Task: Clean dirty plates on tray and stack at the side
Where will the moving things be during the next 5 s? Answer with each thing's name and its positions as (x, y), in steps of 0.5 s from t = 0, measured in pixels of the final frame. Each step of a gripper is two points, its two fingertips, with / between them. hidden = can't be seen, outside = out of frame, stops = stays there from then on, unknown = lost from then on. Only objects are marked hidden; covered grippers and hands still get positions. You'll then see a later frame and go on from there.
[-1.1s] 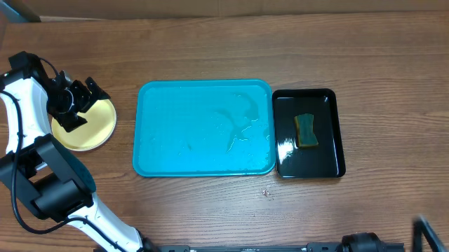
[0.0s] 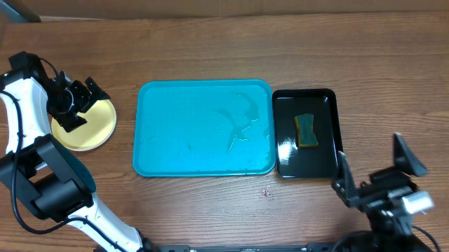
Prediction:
robot's left gripper: (88, 121)/(109, 97) (88, 121)/(109, 97) (88, 121)/(109, 97) (88, 121)/(109, 97) (88, 121)/(109, 97) (89, 120)/(111, 97) (116, 88)/(147, 74) (99, 84)/(144, 77) (111, 140)/(155, 139) (92, 132)/(142, 143) (103, 137)/(144, 137)
robot's right gripper: (343, 152)/(395, 134) (313, 148)/(350, 135) (312, 150)/(350, 138) (321, 144)/(359, 139) stops

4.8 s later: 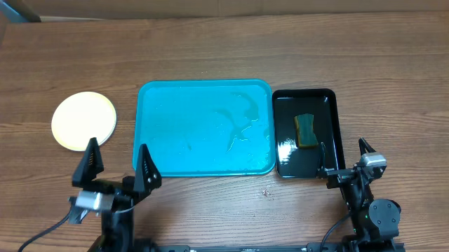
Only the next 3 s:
robot's left gripper: (96, 137)/(141, 142) (115, 145)/(151, 139) (118, 150)/(156, 146) stops

